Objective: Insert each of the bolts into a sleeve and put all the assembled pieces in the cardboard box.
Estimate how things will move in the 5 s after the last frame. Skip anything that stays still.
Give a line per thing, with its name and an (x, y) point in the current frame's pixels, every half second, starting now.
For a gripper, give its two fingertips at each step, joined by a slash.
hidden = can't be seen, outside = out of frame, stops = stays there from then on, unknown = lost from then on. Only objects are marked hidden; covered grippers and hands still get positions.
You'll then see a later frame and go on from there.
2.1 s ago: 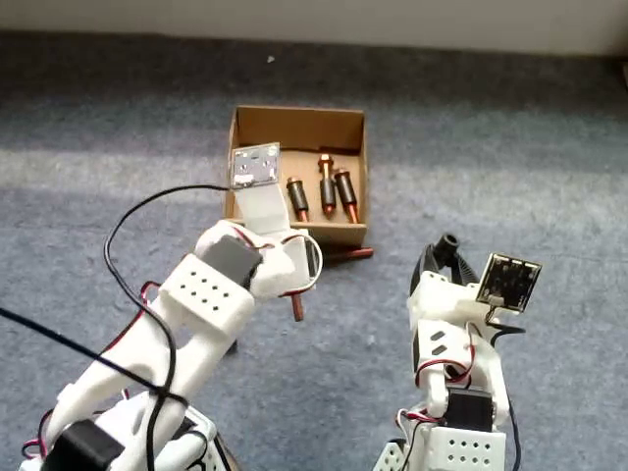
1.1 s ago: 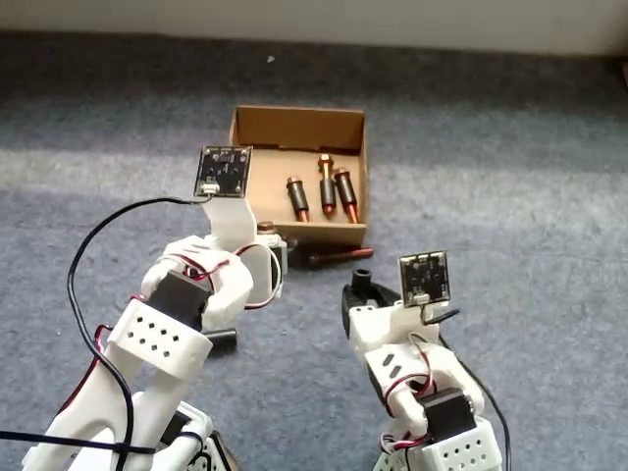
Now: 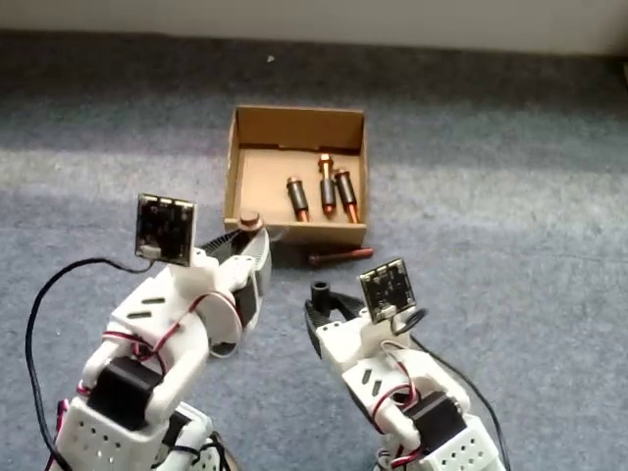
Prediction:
copper bolt: (256, 245) (240, 243) (237, 245) (235, 249) (238, 256) (262, 260) (272, 270) (287, 277) (317, 270) (335, 244) (331, 205)
black sleeve: (320, 297) (279, 293) (261, 289) (261, 287) (262, 287) (269, 284) (275, 282) (288, 280) (316, 271) (334, 245) (329, 206)
left gripper: (241, 230)/(264, 229) (217, 229)/(245, 226) (212, 232)/(241, 228) (210, 237)/(239, 232) (214, 243)/(242, 240) (243, 243)/(268, 245) (250, 247)/(278, 255) (226, 244)/(259, 251) (176, 246)/(207, 247) (155, 268)/(185, 267) (156, 273)/(188, 272)
right gripper: (307, 301)/(330, 293) (265, 298)/(289, 284) (246, 295)/(270, 276) (245, 293)/(269, 273) (246, 293)/(269, 272) (254, 293)/(276, 269) (262, 290)/(282, 263) (275, 285)/(295, 261) (301, 272)/(323, 257) (318, 243)/(343, 233) (314, 207)/(338, 199)

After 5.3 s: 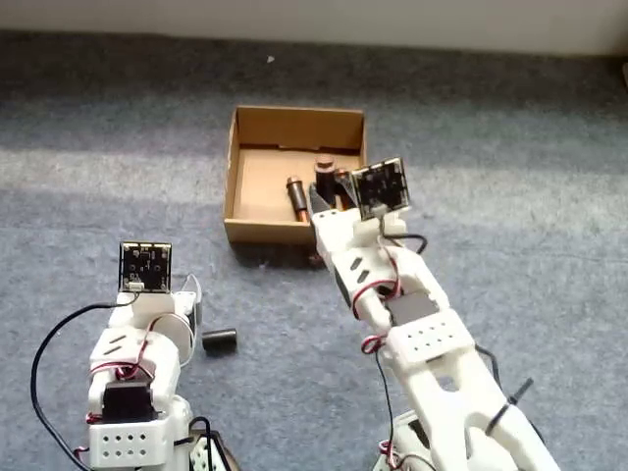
copper bolt: (329, 182) (324, 190) (319, 198) stops
black sleeve: (327, 184) (323, 191) (319, 198) stops
copper bolt with black sleeve: (298, 199) (292, 201) (285, 202) (272, 208) stops
left gripper: (157, 276)/(190, 275) (157, 276)/(190, 275) (157, 276)/(190, 275) (157, 276)/(190, 275) (143, 278)/(172, 279) (115, 284)/(141, 283) (90, 289)/(114, 286) stops
right gripper: (312, 184)/(336, 178) (308, 192)/(332, 185) (305, 199)/(329, 192) (306, 208)/(339, 197) (278, 250)/(310, 232) (240, 304)/(263, 280) (210, 350)/(222, 321) (213, 354)/(223, 325) (215, 355)/(224, 327) (228, 348)/(238, 322) (259, 336)/(271, 312)

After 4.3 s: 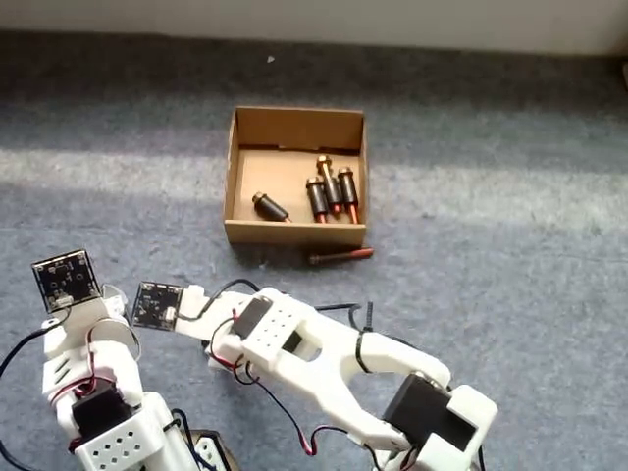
black sleeve: (220, 340) hidden hidden hidden hidden hidden hidden (448, 248) (473, 249) stops
left gripper: (87, 290)/(111, 287) (89, 290)/(113, 286) (90, 289)/(114, 286) (90, 289)/(114, 286) (94, 287)/(118, 283) (124, 280)/(148, 281) (169, 273)/(194, 282) (226, 266)/(248, 282) (290, 258)/(308, 277) (322, 250)/(339, 271) (329, 248)/(346, 271)
right gripper: (216, 353)/(225, 326) (247, 341)/(258, 316) (261, 339)/(272, 315) (258, 342)/(268, 322) (267, 315)/(280, 298) (313, 283)/(331, 273) (379, 259)/(402, 259) (433, 244)/(459, 254) (458, 243)/(483, 256) (463, 241)/(489, 254) (462, 241)/(487, 254)

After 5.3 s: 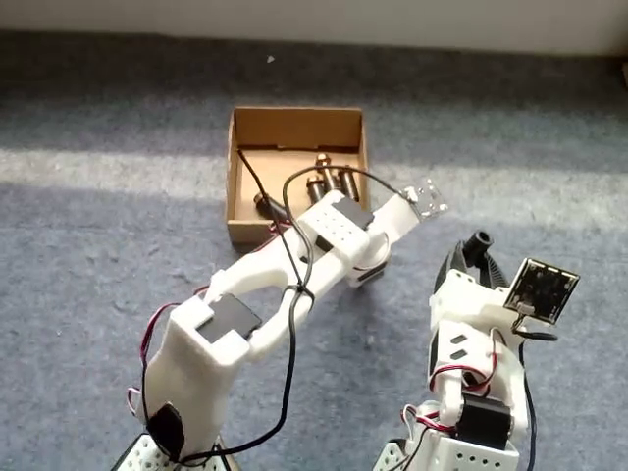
left gripper: (335, 246)/(351, 272) (344, 248)/(360, 275) (341, 241)/(355, 270) (341, 243)/(356, 273) (341, 242)/(356, 271) (341, 240)/(353, 264) (341, 239)/(350, 258) (338, 237)/(346, 253) (334, 236)/(343, 248) (318, 222)/(329, 230) (295, 199)/(308, 204)

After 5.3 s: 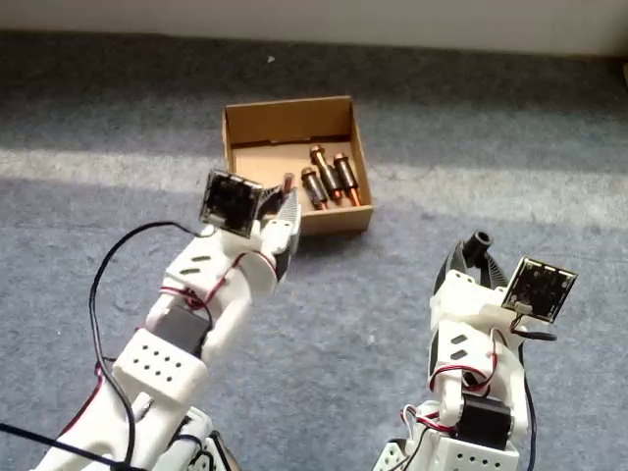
black sleeve: (476, 247) (472, 247) (469, 246) (469, 246) (469, 246) (469, 246) (470, 242) (470, 242) (470, 242) (467, 242) (425, 241)
copper bolt: (285, 204) (264, 246) (243, 288) (239, 289) (239, 289) (239, 289) hidden hidden hidden hidden hidden
left gripper: (281, 185)/(295, 188) (255, 226)/(278, 218) (229, 267)/(260, 248) (199, 254)/(235, 253) (214, 256)/(243, 275) (240, 267)/(256, 302) (247, 266)/(250, 298) (251, 274)/(254, 300) (253, 281)/(256, 299) (253, 273)/(259, 285) (243, 244)/(256, 252)
right gripper: (460, 240)/(486, 253) (457, 241)/(482, 253) (453, 241)/(479, 252) (453, 241)/(479, 252) (453, 241)/(479, 252) (454, 241)/(479, 251) (455, 236)/(481, 247) (455, 236)/(481, 247) (455, 236)/(481, 247) (452, 236)/(478, 246) (411, 239)/(437, 242)

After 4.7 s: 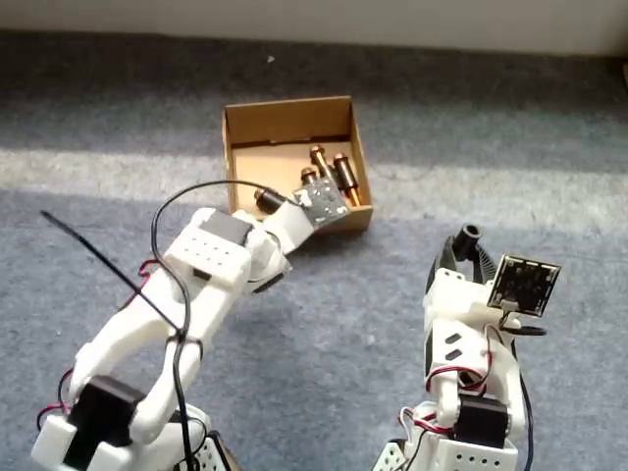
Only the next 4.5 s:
black sleeve: (465, 241) (400, 245) (349, 262) (329, 270) (307, 276) (286, 274) (282, 274) (283, 274) (285, 274) (295, 268)
copper bolt: hidden hidden (237, 245) (234, 239) (238, 229) (256, 236) (267, 248) (275, 261) (284, 270) (293, 266)
left gripper: (252, 265)/(261, 276) (238, 236)/(253, 243) (224, 228)/(247, 234) (214, 220)/(239, 219) (216, 214)/(243, 209) (232, 222)/(261, 216) (244, 228)/(276, 228) (254, 233)/(288, 240) (258, 238)/(296, 250) (238, 240)/(290, 255)
right gripper: (450, 236)/(477, 245) (386, 244)/(412, 245) (336, 265)/(360, 259) (316, 273)/(340, 266) (294, 282)/(317, 271) (272, 284)/(297, 265) (269, 284)/(293, 263) (269, 284)/(294, 264) (272, 283)/(296, 262) (281, 275)/(302, 254)

